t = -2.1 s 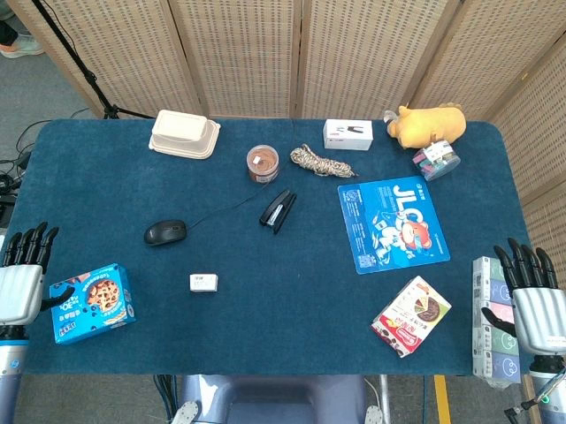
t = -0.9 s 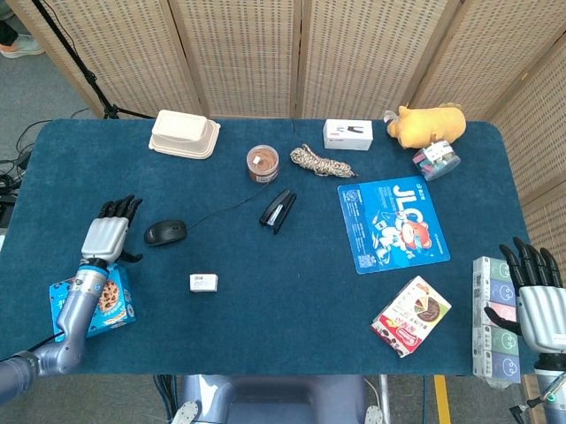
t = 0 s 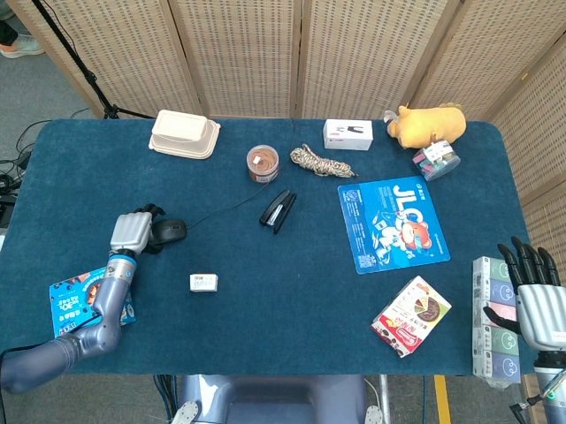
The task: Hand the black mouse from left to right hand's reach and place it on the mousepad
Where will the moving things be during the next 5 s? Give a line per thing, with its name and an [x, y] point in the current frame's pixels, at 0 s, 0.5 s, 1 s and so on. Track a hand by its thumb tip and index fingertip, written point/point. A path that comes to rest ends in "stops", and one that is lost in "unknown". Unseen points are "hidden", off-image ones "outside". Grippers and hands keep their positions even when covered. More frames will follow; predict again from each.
black wired mouse: [165, 232] [172, 231] [218, 242] [262, 247] [293, 246] [296, 254] stops
left robot hand: [161, 248]/[164, 213] [167, 247]/[169, 218] [209, 259]/[216, 226] [252, 265]/[260, 231] [285, 266]/[290, 232] [290, 271]/[292, 212] [256, 261]/[254, 197] [145, 244]/[131, 178] [68, 269]/[32, 205] [41, 287]/[0, 228] [43, 287]/[0, 229]
right robot hand: [485, 307]/[499, 245] [485, 307]/[500, 245] [482, 308]/[496, 245] [484, 306]/[499, 243] [486, 305]/[502, 241] [486, 305]/[502, 241] [483, 307]/[497, 243] [471, 309]/[478, 245] [410, 305]/[396, 245] [346, 307]/[311, 257] [302, 294]/[263, 251]

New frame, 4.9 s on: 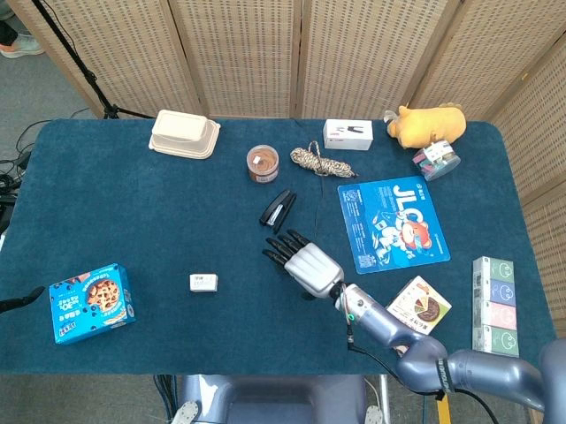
black wired mouse: [296, 254] [296, 254] [296, 254] [296, 255] [296, 256] [302, 257] [328, 244] [355, 236] [372, 232] [381, 228] [385, 221]
left robot hand: [44, 288]/[0, 230] [40, 285]/[0, 228] [39, 284]/[0, 227] [39, 285]/[0, 227] [40, 285]/[0, 228] [41, 286]/[0, 228] [45, 287]/[8, 226] [50, 288]/[20, 223] [50, 288]/[19, 225] [46, 288]/[12, 226] [48, 289]/[15, 227]
right robot hand: [303, 296]/[263, 252] [299, 285]/[262, 246] [300, 279]/[267, 244] [304, 278]/[275, 244] [306, 277]/[281, 245] [310, 274]/[285, 246] [333, 261]/[309, 234] [359, 253]/[335, 228] [375, 249]/[350, 227] [386, 246]/[359, 223] [391, 238]/[365, 217]

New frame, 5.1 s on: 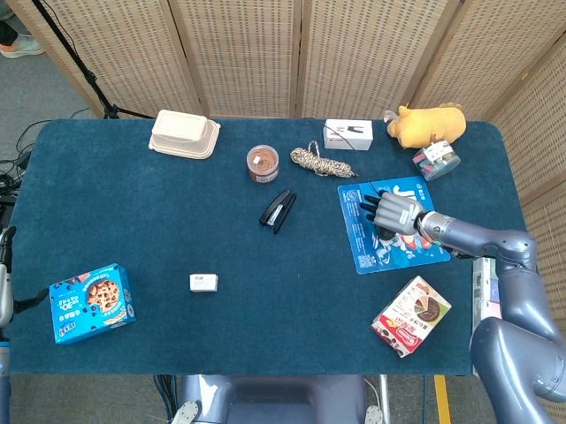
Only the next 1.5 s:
left robot hand: [49, 290]/[15, 227] [49, 295]/[19, 231] [50, 302]/[27, 237] [50, 307]/[29, 241]
right robot hand: [392, 237]/[366, 216] [395, 235]/[360, 209] [402, 245]/[370, 200] [411, 261]/[396, 204]

